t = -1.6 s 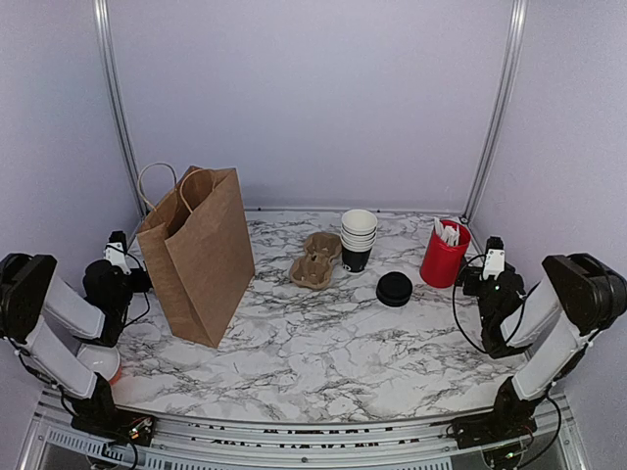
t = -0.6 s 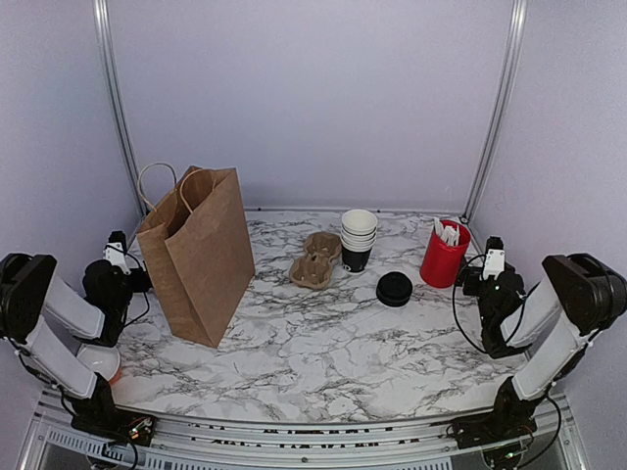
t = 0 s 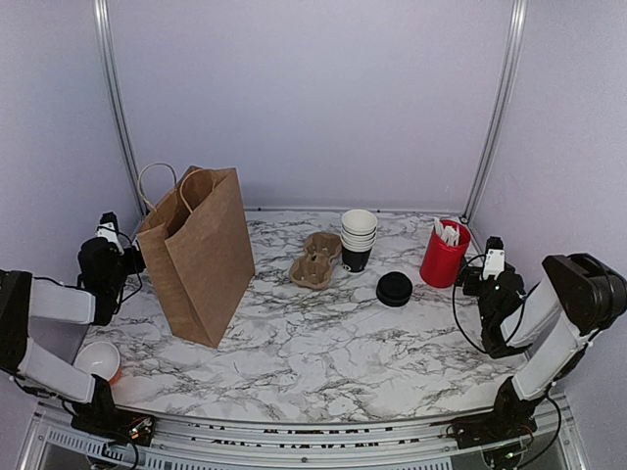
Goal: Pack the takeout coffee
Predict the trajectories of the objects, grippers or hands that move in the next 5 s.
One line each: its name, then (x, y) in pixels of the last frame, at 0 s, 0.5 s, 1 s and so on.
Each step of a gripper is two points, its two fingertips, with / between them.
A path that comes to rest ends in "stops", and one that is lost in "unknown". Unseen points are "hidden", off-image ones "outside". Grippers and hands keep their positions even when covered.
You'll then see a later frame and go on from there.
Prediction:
brown paper bag: (199, 257) (199, 257) (199, 257) (201, 257) (201, 257) (209, 258) (218, 258) stops
robot's left gripper: (115, 246)/(147, 239) (111, 240)/(142, 228) (117, 237)/(145, 222) (141, 251)/(165, 235) (138, 275)/(161, 253) (148, 280)/(172, 260) (155, 286)/(183, 269) (140, 287)/(168, 267) stops
robot's right gripper: (462, 257)/(496, 259) (463, 262)/(499, 266) (476, 223)/(514, 233) (474, 234)/(510, 246) (468, 242)/(503, 255) (448, 265)/(483, 274) (406, 311)/(442, 311) (373, 321)/(410, 318) (351, 312)/(388, 309) (328, 287)/(360, 288) (318, 280)/(342, 285)

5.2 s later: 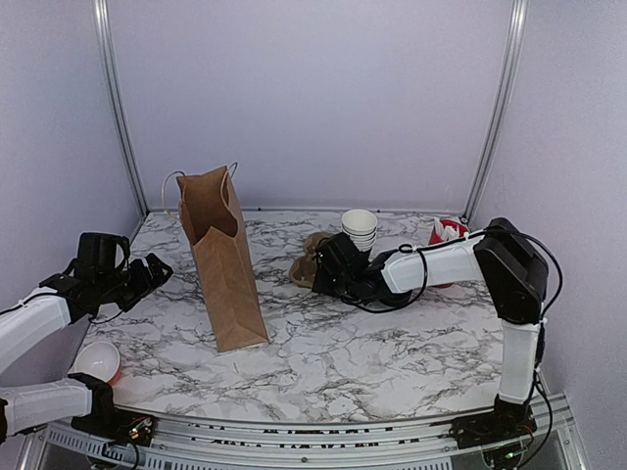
brown paper bag: (221, 258) (221, 258) (221, 258) (221, 258) (221, 258) (221, 258) (221, 258) (221, 258) (221, 258) (206, 258) (180, 252)
cardboard cup carrier: (315, 260) (315, 257) (307, 263) (300, 279) (310, 318) stops
robot's left gripper: (144, 291)/(171, 270) (145, 291)/(171, 271) (145, 291)/(171, 270) (145, 291)/(171, 271) (144, 291)/(171, 271) (143, 256)/(165, 234) (128, 206)/(143, 188) (170, 197)/(189, 189) (155, 186)/(162, 185) (156, 181)/(157, 181) (149, 148)/(149, 148)
robot's right gripper: (319, 279)/(340, 284) (315, 276)/(332, 281) (318, 283)/(321, 284) (321, 311)/(323, 311) (329, 331)/(353, 330) (323, 298)/(345, 297) (326, 295)/(347, 293) (325, 295)/(346, 293) (326, 293)/(347, 291) (315, 297)/(334, 296) (308, 305)/(322, 305)

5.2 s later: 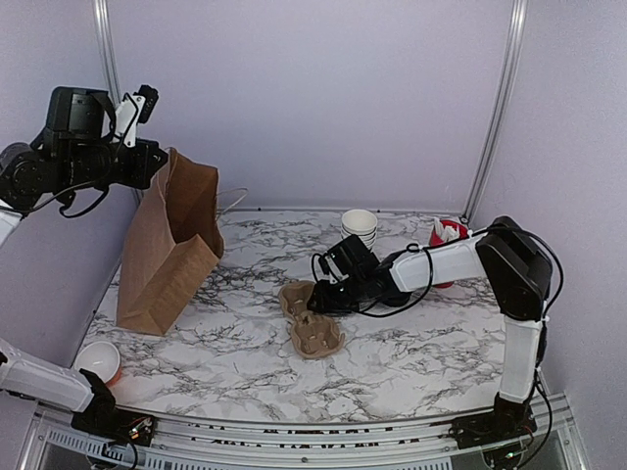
brown paper bag: (169, 248) (206, 261) (213, 277) (209, 280) (204, 277) (203, 276) (202, 275) (196, 271) (187, 268) stops
cardboard cup carrier: (311, 319) (313, 325) (313, 325) (309, 323) (299, 321) (290, 324) (266, 329) (266, 330) (266, 332) (269, 332) (287, 332)
robot's left gripper: (165, 158)/(166, 158) (189, 177)/(190, 177) (223, 203)/(223, 203) (225, 210)/(225, 210) (213, 203)/(214, 203) (212, 202)/(212, 202) (211, 202)/(212, 202) (201, 197)/(201, 197) (187, 191)/(187, 191) stops
robot's right gripper: (309, 307)/(322, 308) (317, 313)/(335, 314) (320, 315)/(342, 307) (305, 318)/(322, 300) (309, 319)/(328, 303) (298, 341)/(320, 331) (275, 341)/(298, 328) (263, 322)/(281, 304) (263, 343)/(277, 323) (265, 337)/(274, 326) (285, 333)/(295, 323)

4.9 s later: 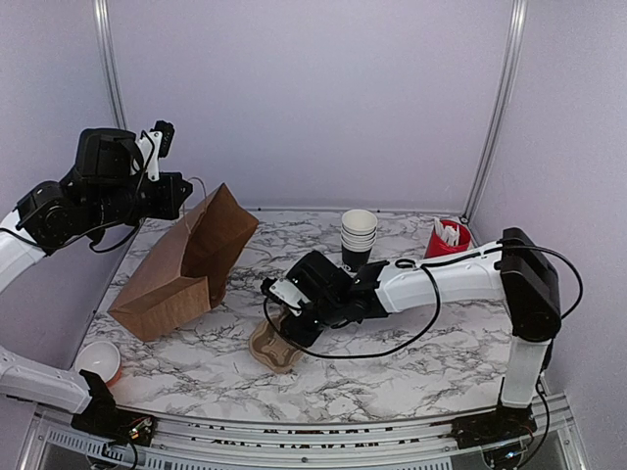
brown paper bag: (185, 267) (192, 271) (196, 274) (202, 277) (208, 282) (217, 292) (231, 286) (233, 284) (231, 287) (226, 286) (224, 268)
cardboard cup carrier: (284, 335) (303, 310) (311, 291) (304, 255) (273, 238) (264, 255) (253, 271) (250, 272) (242, 280) (228, 301) (216, 321)
robot's left gripper: (190, 188)/(190, 188) (199, 193)/(199, 193) (208, 198)/(208, 198) (218, 201)/(218, 201) (226, 195)/(226, 195) (223, 192)/(223, 192) (230, 190)/(230, 190) (231, 186)/(231, 186) (224, 183)/(224, 183) (217, 181)/(217, 181) (199, 159)/(199, 159)
robot's right gripper: (282, 336)/(291, 325) (301, 306)/(312, 295) (310, 288)/(321, 278) (305, 253)/(318, 243) (247, 246)/(256, 235) (249, 254)/(256, 245) (249, 268)/(260, 255) (246, 261)/(262, 244) (240, 252)/(259, 233) (240, 247)/(260, 226) (247, 201)/(281, 176)

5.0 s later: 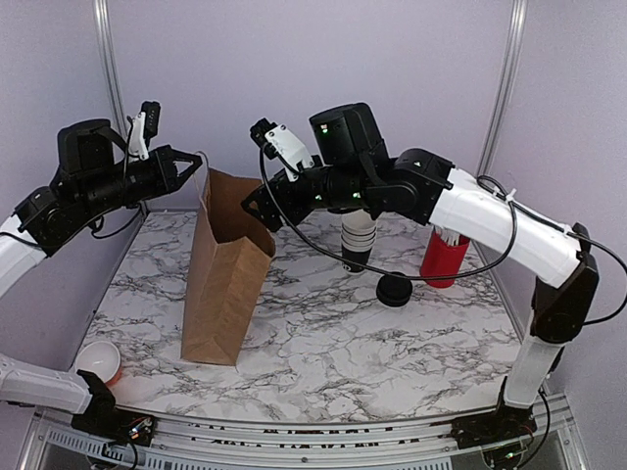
brown paper bag: (224, 268) (214, 259) (204, 250) (199, 247) (197, 248) (194, 249) (194, 249) (194, 249) (192, 248) (190, 246) (178, 241)
cardboard cup carrier: (217, 321) (216, 312) (216, 303) (215, 300) (213, 301) (211, 301) (211, 302) (211, 302) hidden hidden hidden
robot's left gripper: (199, 161)/(199, 161) (189, 146)/(189, 146) (159, 169)/(160, 168) (135, 173)/(143, 167) (122, 179)/(139, 168) (105, 167)/(133, 148) (159, 164)/(191, 154) (256, 222)/(296, 231) (267, 287)/(306, 296) (249, 309)/(285, 315) (218, 297)/(254, 299)
robot's right gripper: (244, 206)/(277, 181) (324, 185)/(364, 171) (326, 242)/(363, 227) (320, 251)/(356, 236) (317, 257)/(352, 241) (323, 251)/(358, 238) (345, 235)/(379, 227) (351, 217)/(381, 212) (348, 212)/(371, 207) (337, 219)/(357, 213) (337, 223)/(356, 216)

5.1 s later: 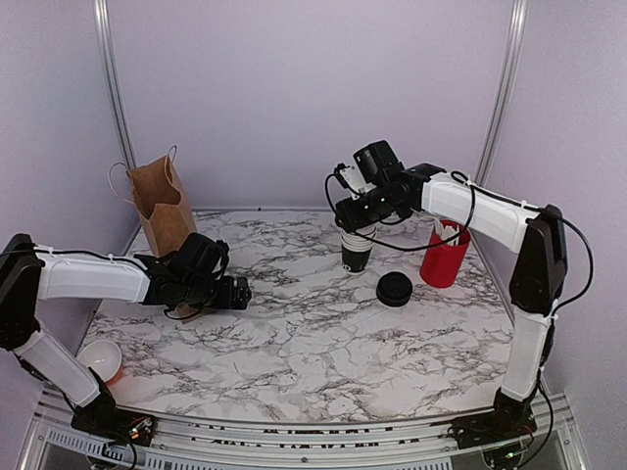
black paper coffee cup: (359, 232) (359, 232) (359, 232) (359, 232) (359, 230) (359, 227) (359, 223) (360, 219) (367, 199) (339, 222) (330, 279)
robot's left gripper: (214, 295)/(250, 295) (232, 296)/(266, 300) (238, 280)/(273, 283) (234, 275)/(269, 278) (231, 271)/(267, 274) (229, 269)/(264, 271) (228, 268)/(264, 270) (228, 269)/(264, 270) (228, 269)/(264, 271) (224, 266)/(259, 266) (221, 265)/(257, 264)
robot's right gripper: (337, 224)/(356, 217) (338, 231)/(352, 225) (338, 223)/(347, 218) (341, 224)/(347, 221) (340, 228)/(346, 225) (344, 226)/(344, 225) (340, 213)/(341, 213) (344, 206)/(344, 206) (351, 181)/(352, 181) (325, 201)/(325, 201) (315, 279)/(315, 279)

